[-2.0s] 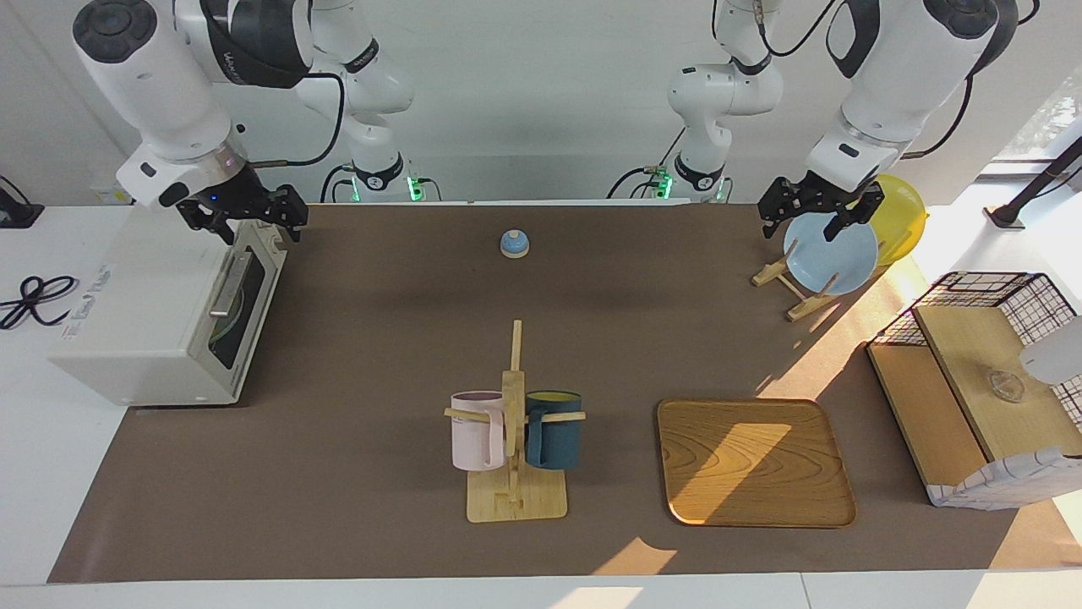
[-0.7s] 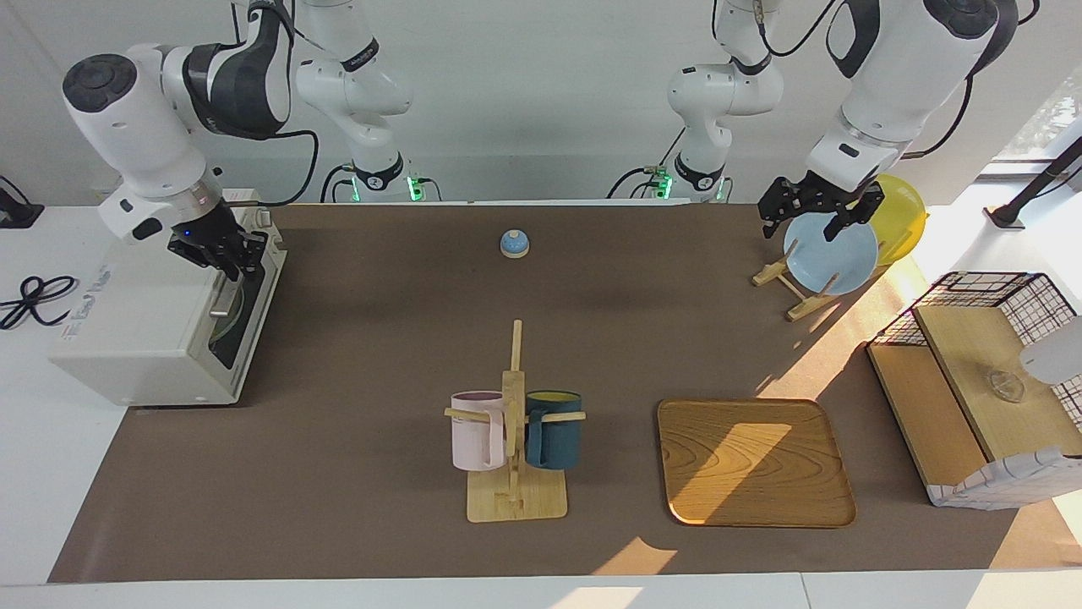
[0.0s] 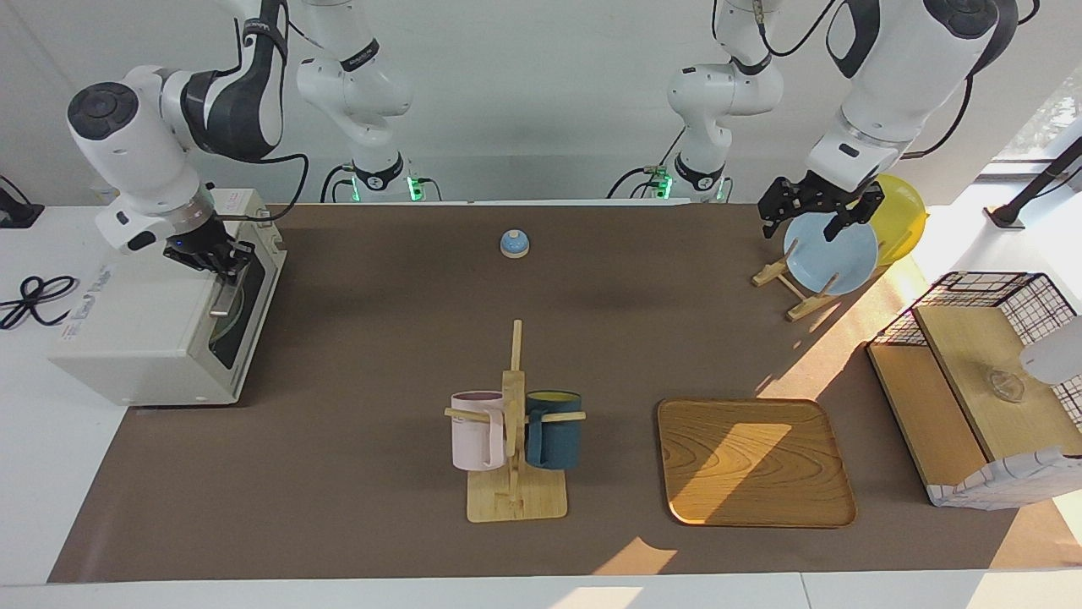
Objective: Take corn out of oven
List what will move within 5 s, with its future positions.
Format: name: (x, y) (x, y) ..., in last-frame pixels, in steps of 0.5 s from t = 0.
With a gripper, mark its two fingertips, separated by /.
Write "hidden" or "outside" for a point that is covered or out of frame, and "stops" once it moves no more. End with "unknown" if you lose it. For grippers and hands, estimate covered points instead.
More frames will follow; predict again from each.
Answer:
oven door with glass window: (245, 313) (247, 313) (276, 318) (291, 327) stops
pale green plate: hidden hidden (223, 311) (232, 311) (237, 311) (240, 311) (242, 311) (244, 311) (259, 316) (338, 326) (430, 328)
yellow corn cob: hidden hidden (220, 306) (232, 306) (239, 306) (243, 307) (246, 308) (251, 308) (267, 310) (333, 320) (418, 328)
robot's right gripper: (230, 279)/(231, 279) (233, 281)/(233, 281) (311, 309)/(312, 309) (338, 334)/(338, 334) (351, 344)/(351, 344) (338, 327)/(343, 328) (281, 312)/(317, 315) (290, 313)/(307, 314) (309, 312)/(312, 312) (385, 311)/(386, 311) (485, 322)/(486, 322)

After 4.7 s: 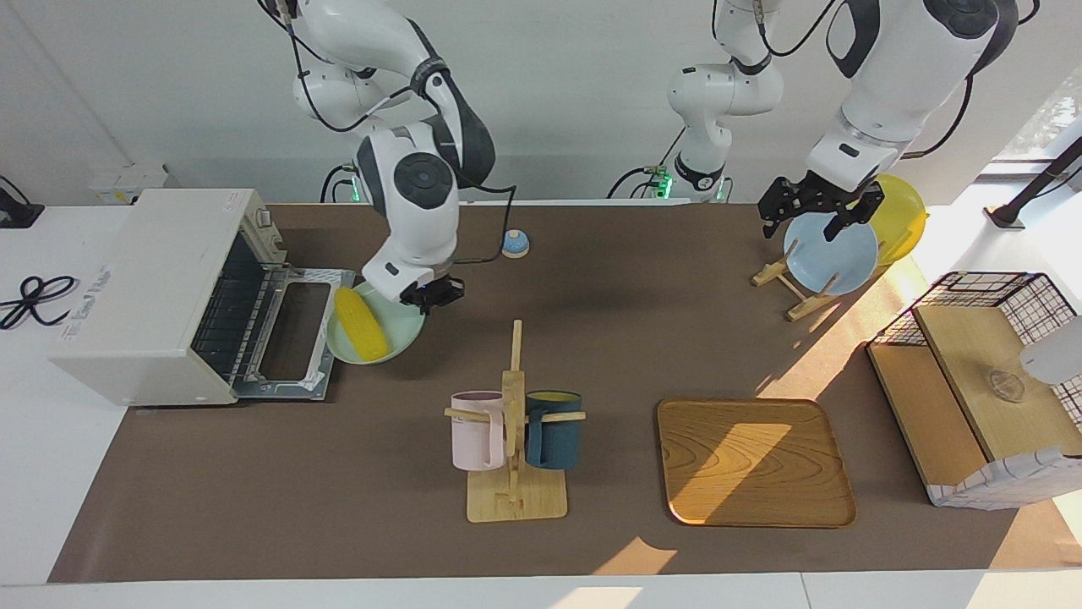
oven door with glass window: (296, 333) (296, 333) (296, 333) (296, 333) (296, 333) (296, 333) (296, 333) (292, 329) (274, 318) (249, 313) (245, 313)
pale green plate: (375, 323) (476, 331) (496, 331) (511, 330) stops
yellow corn cob: (358, 323) (469, 331) (492, 329) stops
robot's left gripper: (771, 234)/(828, 236) (771, 234)/(828, 236) (771, 234)/(828, 236) (771, 234)/(827, 235) (770, 231)/(826, 233) (678, 247)/(733, 249) (565, 268)/(613, 267) (481, 289)/(525, 290) (469, 300)/(512, 303) (469, 308)/(512, 312) (474, 320)/(517, 323)
robot's right gripper: (423, 312)/(424, 312) (526, 329)/(527, 329) (550, 328)/(560, 330) (513, 328)/(525, 330) (418, 329)/(419, 329) (374, 334)/(374, 334) (349, 337)/(349, 337) (341, 332)/(341, 332) (307, 307)/(308, 307) (234, 282)/(234, 282) (244, 244)/(244, 244)

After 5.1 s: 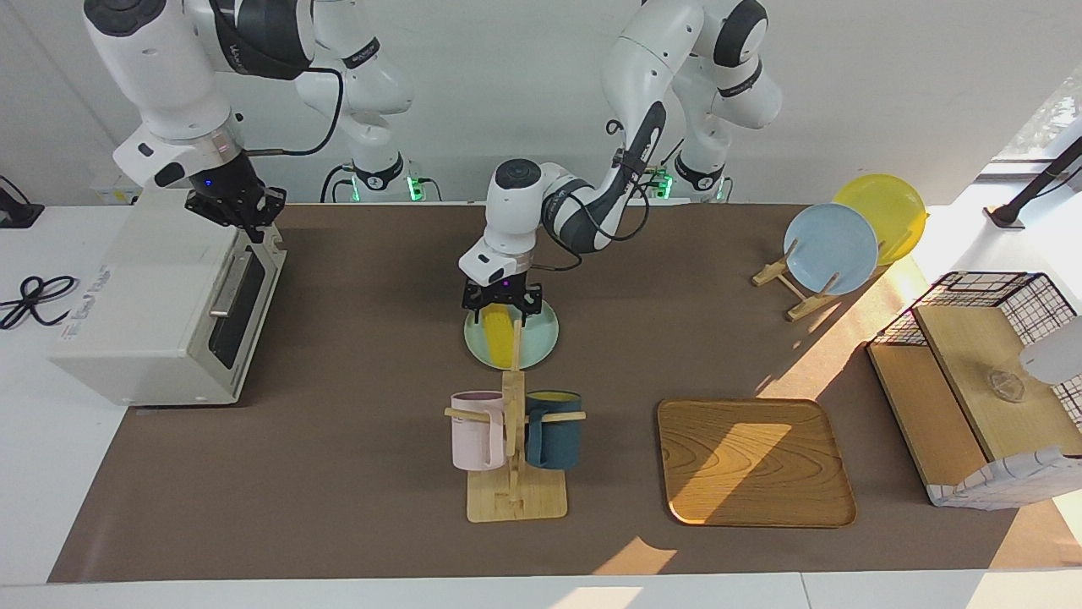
yellow corn cob: (499, 328) (500, 328) (535, 331) (650, 362) (758, 425) (760, 455) (761, 467) stops
robot's left gripper: (476, 323)/(519, 326) (486, 329)/(511, 331) (517, 331)/(545, 331) (644, 360)/(674, 358) (739, 423)/(769, 421) (745, 467)/(774, 464) (743, 457)/(791, 453) (774, 383)/(828, 377) (791, 256)/(849, 249) (759, 252)/(812, 247) (773, 240)/(828, 235)
robot's right gripper: (256, 238)/(257, 238) (277, 240)/(278, 240) (278, 245)/(310, 244) (260, 237)/(320, 235) (256, 236)/(316, 234) stops

